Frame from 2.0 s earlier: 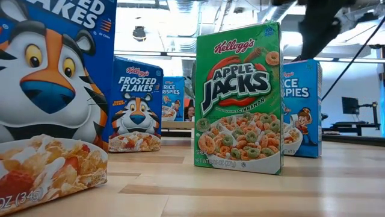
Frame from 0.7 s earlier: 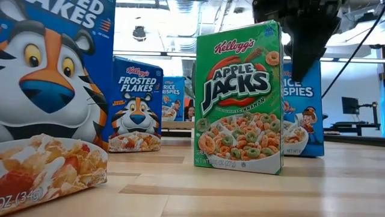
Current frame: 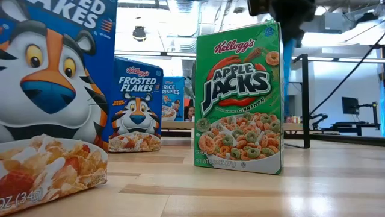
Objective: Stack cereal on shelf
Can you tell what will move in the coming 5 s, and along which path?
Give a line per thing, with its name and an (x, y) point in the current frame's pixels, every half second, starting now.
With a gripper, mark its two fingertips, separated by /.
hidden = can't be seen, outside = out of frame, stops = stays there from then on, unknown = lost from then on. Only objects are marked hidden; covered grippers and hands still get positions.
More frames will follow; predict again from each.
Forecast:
blue Rice Krispies box: (269, 83) (220, 49) (192, 68) (164, 86) (171, 90) (171, 92) (173, 94) (171, 94) (166, 95) stops
robot's right gripper: (270, 53)/(270, 62) (220, 31)/(221, 38) (175, 37)/(177, 41) (175, 71)/(176, 72) (175, 75)/(176, 77) (174, 75)/(176, 77) (170, 74)/(174, 77) (169, 66)/(174, 69) (176, 43)/(180, 48) outside outside

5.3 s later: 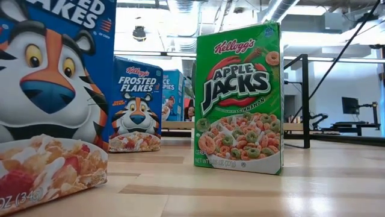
robot's left gripper: (108, 24)/outside (108, 24)/outside (108, 24)/outside (108, 24)/outside (108, 26)/outside (108, 26)/outside (108, 26)/outside (108, 26)/outside (108, 27)/(111, 1) stops
robot's right gripper: outside outside outside outside outside outside outside (274, 13)/(273, 22) (221, 51)/(220, 54) (216, 81)/(214, 82) (216, 86)/(214, 87)

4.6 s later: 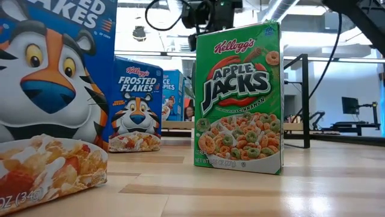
robot's left gripper: (107, 29)/(112, 4) (107, 29)/(112, 4) (107, 29)/(112, 4) (107, 29)/(112, 4) (107, 29)/(112, 4) (107, 31)/(111, 7) (106, 35)/(112, 11) (106, 35)/(112, 11) (106, 36)/(112, 12) stops
robot's right gripper: (217, 86)/(215, 87) (216, 86)/(213, 87) (212, 86)/(209, 86) (206, 77)/(204, 78) (209, 34)/(205, 39) outside (144, 24)/(128, 36) (143, 59)/(129, 65) (147, 57)/(131, 65) (147, 46)/(129, 56) (142, 45)/(125, 54)

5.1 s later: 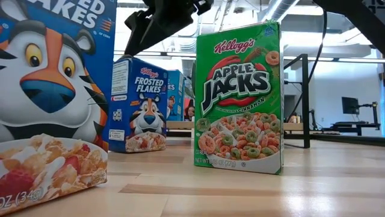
blue Frosted Flakes box: (138, 105) (140, 105) (141, 103) (155, 78) (174, 42) hidden hidden hidden hidden hidden hidden
robot's right gripper: (143, 46)/(127, 55) (147, 71)/(130, 76) (144, 74)/(133, 77) (156, 52)/(149, 55) (198, 21)/(195, 25) (237, 32)/(236, 35) (243, 47)/(243, 50) (246, 81)/(245, 83) stops

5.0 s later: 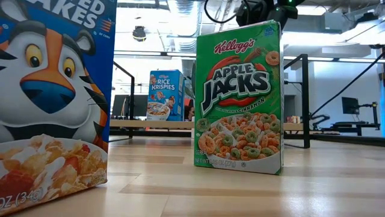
robot's left gripper: (103, 42)/(111, 21) (103, 42)/(111, 20) (103, 42)/(111, 20) (103, 42)/(111, 21) (96, 25)/outside outside outside outside outside outside outside
robot's right gripper: (245, 81)/(242, 82) (244, 90)/(242, 92) (245, 86)/(242, 87) (244, 71)/(241, 73) (243, 15)/(241, 23) outside/(268, 9) outside/(325, 6) outside outside outside outside

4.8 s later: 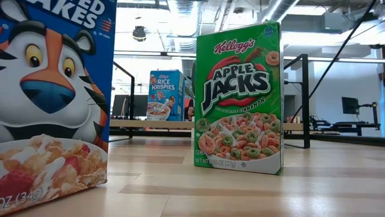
blue Rice Krispies box: hidden hidden hidden hidden hidden hidden hidden hidden (352, 15) (268, 12) (203, 36)
green Apple Jacks box: (239, 99) (239, 99) (239, 99) (239, 99) (239, 99) (239, 99) (239, 99) (239, 99) (239, 99) (228, 101) (228, 101)
robot's right gripper: outside outside outside outside outside outside outside outside outside outside (196, 15)/(199, 23)

